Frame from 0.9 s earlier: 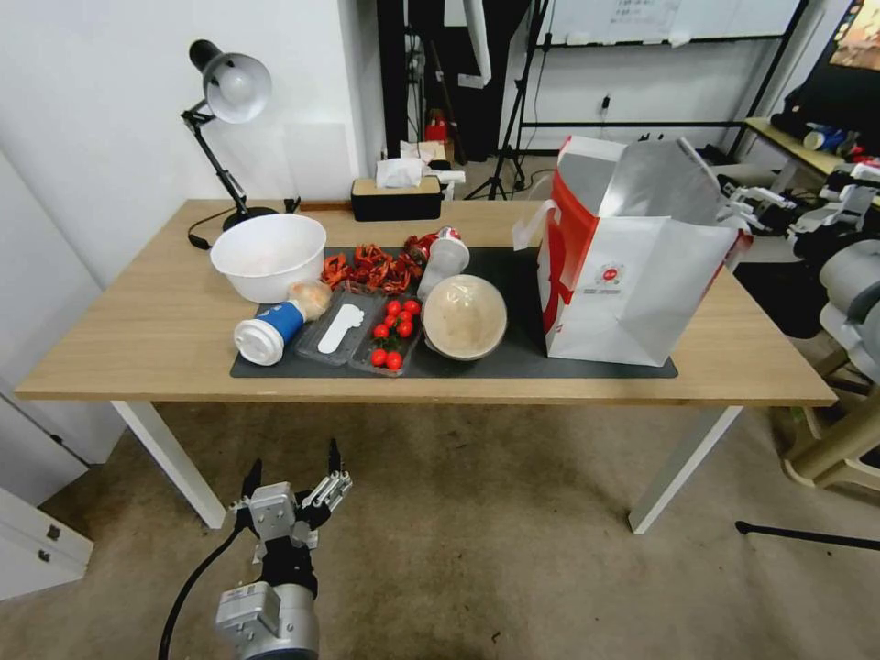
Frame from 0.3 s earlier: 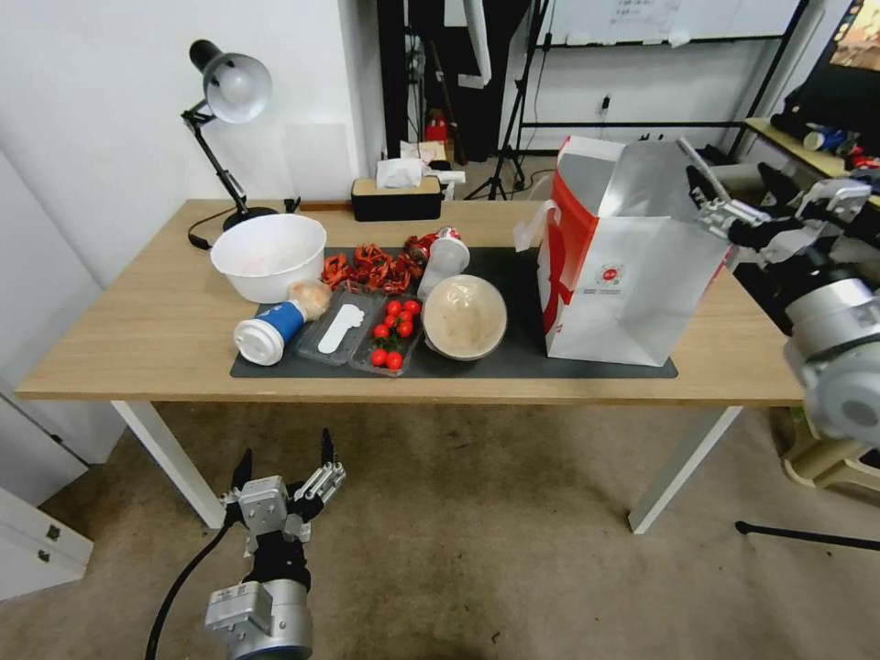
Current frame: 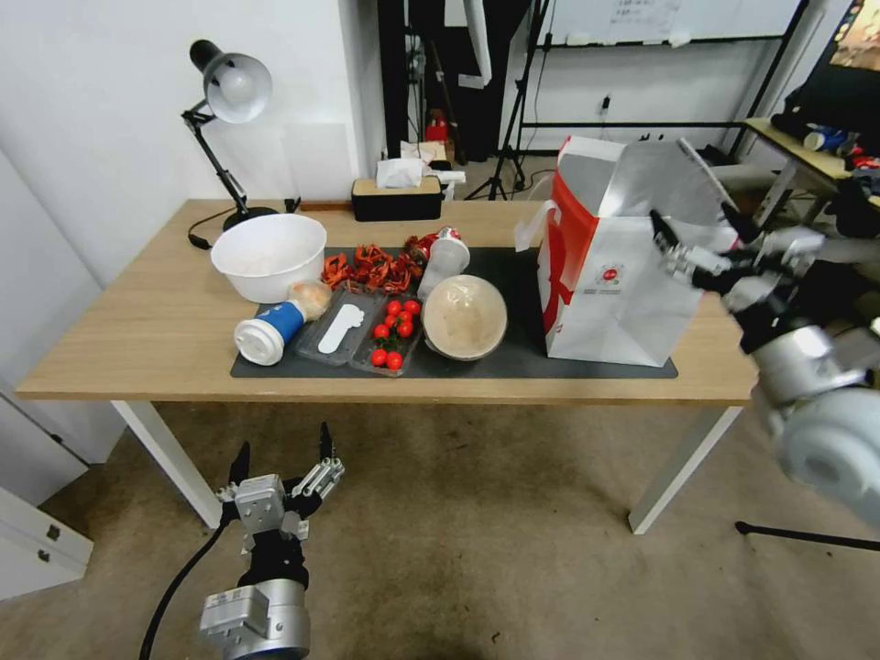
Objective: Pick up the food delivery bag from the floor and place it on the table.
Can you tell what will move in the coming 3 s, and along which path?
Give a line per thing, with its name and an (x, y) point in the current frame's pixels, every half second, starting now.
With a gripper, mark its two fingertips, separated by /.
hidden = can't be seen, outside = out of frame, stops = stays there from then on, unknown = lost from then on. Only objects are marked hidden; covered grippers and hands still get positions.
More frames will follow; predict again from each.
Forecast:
robot's left gripper: (251, 442)/(325, 423) (257, 439)/(332, 422) (267, 439)/(342, 426) stops
robot's right gripper: (720, 209)/(652, 217) (698, 301)/(627, 310) (685, 375)/(611, 379) (647, 421)/(575, 421) stops

